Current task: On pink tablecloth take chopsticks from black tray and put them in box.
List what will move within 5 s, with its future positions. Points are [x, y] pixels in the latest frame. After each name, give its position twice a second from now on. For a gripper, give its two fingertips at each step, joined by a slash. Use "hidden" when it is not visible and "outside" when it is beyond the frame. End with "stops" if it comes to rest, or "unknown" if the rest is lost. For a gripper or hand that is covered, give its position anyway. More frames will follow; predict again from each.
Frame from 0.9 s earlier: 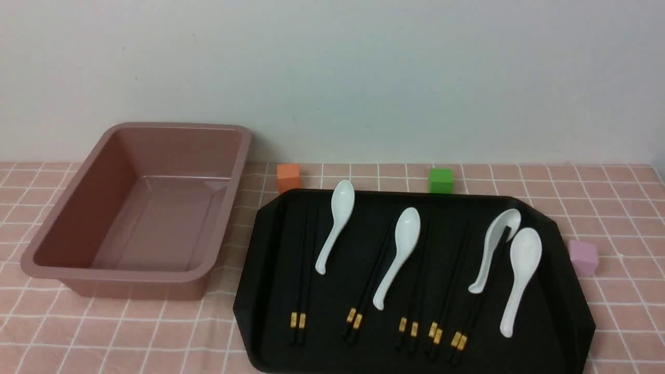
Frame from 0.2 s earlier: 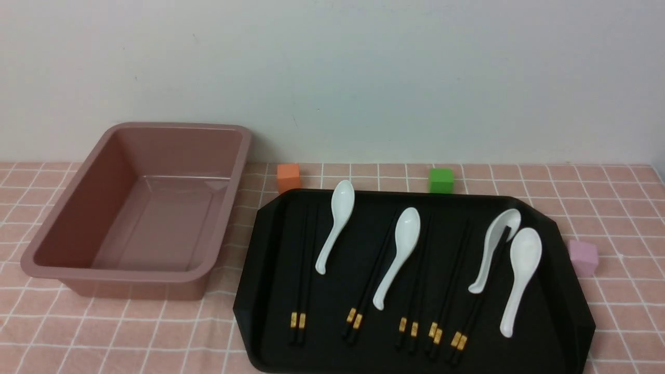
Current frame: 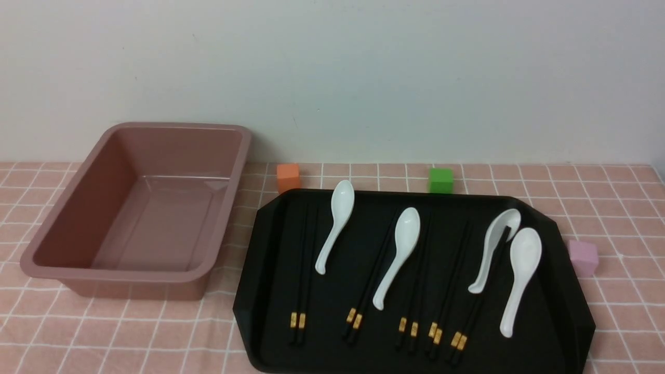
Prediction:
pair of black chopsticks with gold bands: [304, 275] [304, 275] [304, 275] [304, 275] [304, 275] [304, 275] [304, 275] [294, 260] [218, 166] [158, 177] [157, 213]
robot's left gripper: outside [11, 365]/[16, 352] [142, 332]/[142, 332] [307, 324]/[307, 324] [295, 302]/[307, 304] [294, 312]/[327, 315] [293, 316]/[315, 317] [283, 309]/[293, 310] [223, 195]/[236, 196] [132, 219]/[144, 219] [112, 223]/[147, 222]

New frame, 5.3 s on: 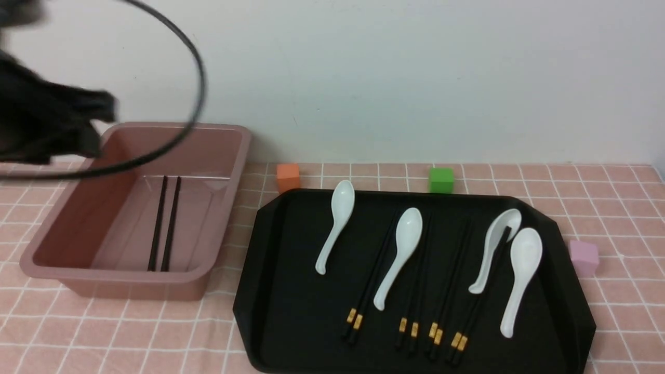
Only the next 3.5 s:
robot's left gripper: [47, 154]/[90, 147] outside [6, 321]/[6, 321] outside stops

